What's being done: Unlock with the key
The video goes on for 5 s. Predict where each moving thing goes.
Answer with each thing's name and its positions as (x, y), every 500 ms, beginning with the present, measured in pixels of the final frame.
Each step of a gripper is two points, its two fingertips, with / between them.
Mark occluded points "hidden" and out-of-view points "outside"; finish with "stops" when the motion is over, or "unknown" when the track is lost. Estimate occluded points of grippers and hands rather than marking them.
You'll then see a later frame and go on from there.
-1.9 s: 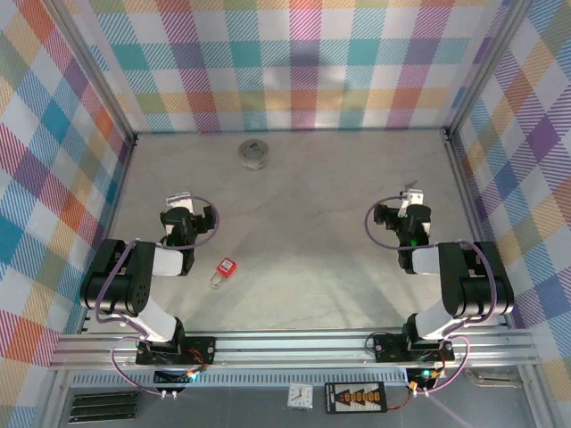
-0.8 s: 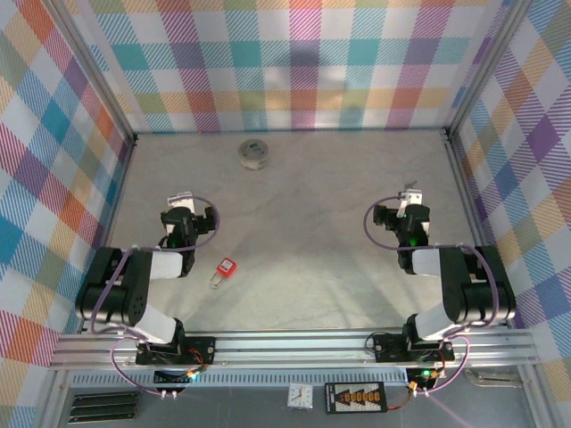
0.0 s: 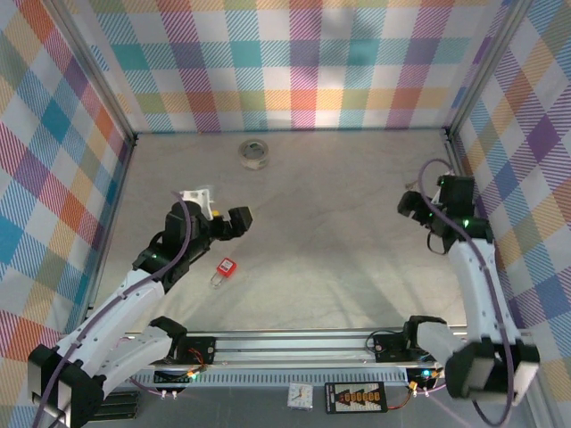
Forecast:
small silver key: hidden (419, 212) (419, 212) (419, 212) (417, 214) (401, 217) (365, 198) (328, 205) (316, 207) (314, 210) (313, 214)
robot's left gripper: (219, 213)/(247, 210) (230, 233)/(257, 233) (226, 238)/(253, 237) (226, 239)/(253, 237) (227, 240)/(254, 238) (236, 237)/(262, 234) (292, 231)/(308, 219) (309, 222)/(315, 202) (316, 216)/(315, 195) (315, 212)/(313, 194) (310, 209)/(309, 196)
robot's right gripper: (407, 203)/(437, 217) (424, 206)/(437, 215) (422, 206)/(433, 213) (422, 205)/(430, 210) (422, 209)/(424, 210) (417, 218)/(417, 218) (364, 189)/(364, 190) (329, 198)/(329, 198) (317, 203)/(317, 203) (311, 206)/(311, 206) (318, 209)/(318, 210)

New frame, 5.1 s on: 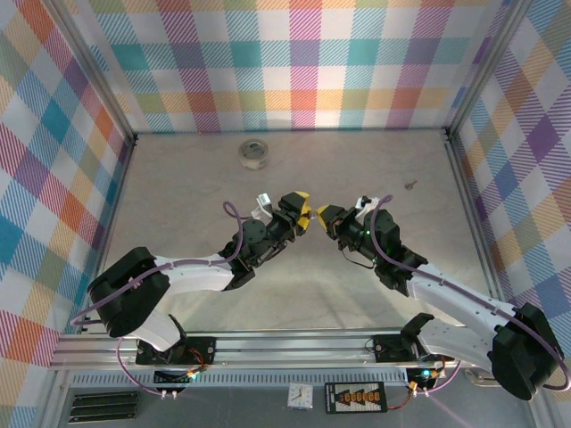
small silver key: (313, 215) (312, 213) (312, 211) (309, 211) (306, 213) (301, 214) (295, 213) (292, 213) (292, 213) (299, 215) (307, 224)
robot's left gripper: (310, 208)/(309, 195) (310, 206)/(309, 200) (312, 206)/(312, 206) (316, 187)/(316, 186) (310, 202)/(310, 202) (308, 204)/(309, 204) (302, 201)/(302, 201) (300, 199)/(301, 199) (299, 200)/(299, 200) (224, 208)/(253, 202) (209, 252)/(240, 256)
robot's right gripper: (318, 211)/(318, 211) (320, 213)/(321, 213) (322, 216)/(323, 216) (341, 197)/(347, 203) (312, 223)/(314, 220) (299, 220)/(300, 219) (293, 216)/(294, 215) (292, 214)/(292, 214) (292, 215)/(292, 215) (303, 215)/(303, 215) (311, 231)/(312, 231)

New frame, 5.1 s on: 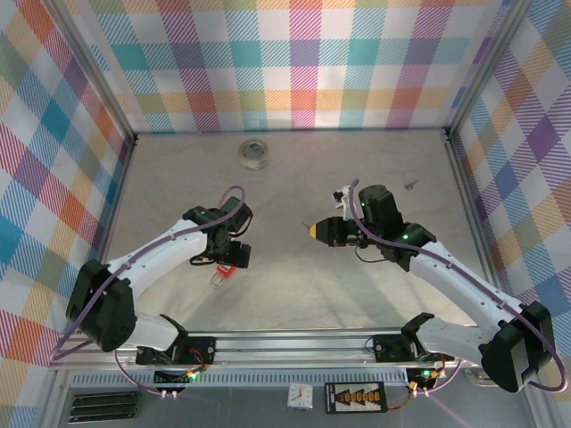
red padlock: (224, 272) (224, 272) (221, 271) (222, 271) (228, 269) (247, 261) hidden hidden (282, 252) (284, 254) (287, 257)
small silver key: (308, 226) (310, 226) (310, 226) (311, 226) (313, 226) (318, 230) (318, 240) (314, 251) (309, 261) stops
robot's left gripper: (209, 255)/(239, 261) (213, 265)/(235, 270) (211, 264)/(230, 266) (214, 267)/(229, 268) (218, 268)/(229, 268) (254, 244)/(264, 249) (281, 241)/(285, 253) (287, 247)/(287, 260) (289, 247)/(288, 261) stops
robot's right gripper: (312, 231)/(312, 231) (313, 231)/(313, 231) (313, 231)/(314, 231) (314, 231)/(314, 231) (315, 231)/(315, 231) (322, 234)/(322, 234) (325, 246)/(325, 246) (320, 256)/(321, 256) (314, 264)/(314, 264) stops

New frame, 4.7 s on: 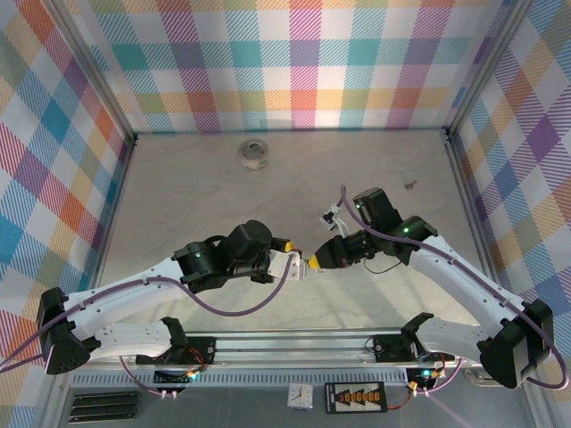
red padlock: (285, 255) (289, 259) (294, 264) (299, 269) (303, 273) (302, 269) (297, 263) (296, 270) (293, 274) stops
small silver key: (306, 261) (309, 262) hidden hidden hidden hidden (317, 261) hidden (314, 273) hidden hidden
robot's left gripper: (292, 249)/(291, 263) (293, 251)/(292, 264) (295, 255)/(293, 267) (296, 262)/(294, 276) (304, 270)/(302, 283) (304, 262)/(302, 274) (304, 256)/(305, 269) (297, 263)/(298, 276) (297, 267)/(298, 280) stops
robot's right gripper: (311, 265)/(311, 265) (310, 266)/(310, 266) (310, 269)/(310, 269) (311, 275)/(312, 275) (312, 279)/(312, 279) (311, 270)/(311, 270) (311, 249)/(318, 256) (323, 244)/(336, 245) (315, 279)/(320, 260) (307, 278)/(310, 264) (306, 274)/(306, 273)

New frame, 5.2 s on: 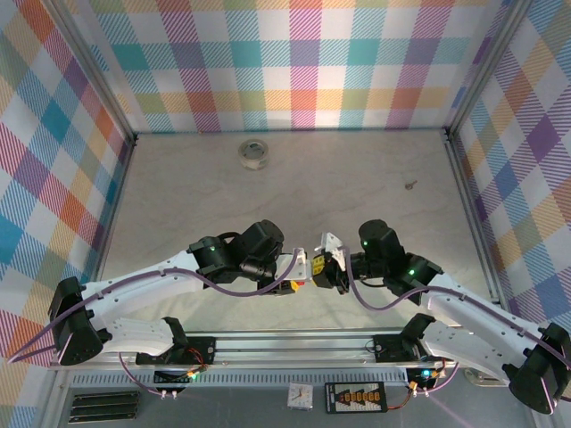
red padlock: (291, 276) (301, 260) hidden hidden hidden hidden (290, 251) (292, 251) (299, 256) (305, 267) (307, 267)
small silver key: hidden hidden hidden hidden hidden hidden (310, 247) (313, 253) (319, 261) (327, 276) (329, 276)
robot's left gripper: (296, 270)/(296, 283) (304, 254)/(306, 266) (302, 220)/(305, 231) (313, 193)/(316, 203) (323, 217)/(324, 228) (319, 227)/(320, 238) (296, 240)/(295, 251) (295, 248)/(294, 257) (312, 251)/(309, 261) (320, 252)/(310, 276) (264, 203)/(287, 230)
robot's right gripper: (305, 275)/(306, 271) (317, 262)/(332, 242) (333, 247)/(354, 236) (346, 249)/(367, 240) (349, 252)/(371, 244) (353, 254)/(374, 246) (354, 255)/(376, 247) (354, 257)/(377, 249) (359, 256)/(383, 249) (368, 251)/(395, 243) (347, 238)/(375, 226)

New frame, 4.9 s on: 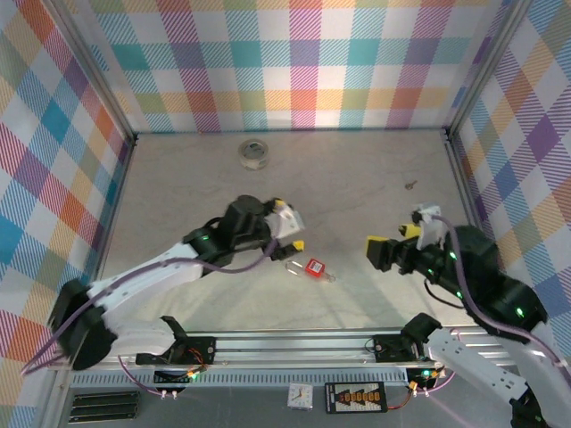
red padlock: (307, 267) (307, 267) (307, 267) (312, 264) (326, 261) (331, 262) stops
small silver key: (410, 185) (410, 185) (410, 185) (410, 185) (410, 185) hidden hidden hidden hidden (407, 184) (398, 182)
robot's left gripper: (289, 211)/(302, 242) (182, 226)/(217, 231) (169, 240)/(205, 241) (168, 241)/(204, 242) (177, 240)/(213, 243) (183, 237)/(218, 240) (235, 236)/(264, 246) (249, 239)/(275, 251) stops
robot's right gripper: (367, 238)/(397, 228) (312, 266)/(333, 252) (306, 271)/(323, 258) (311, 267)/(319, 262) (324, 261)/(334, 260) (329, 242)/(352, 245) (403, 180)/(421, 187) (403, 178)/(416, 183) (402, 181)/(414, 184) (404, 182)/(412, 185) (405, 184)/(407, 184)

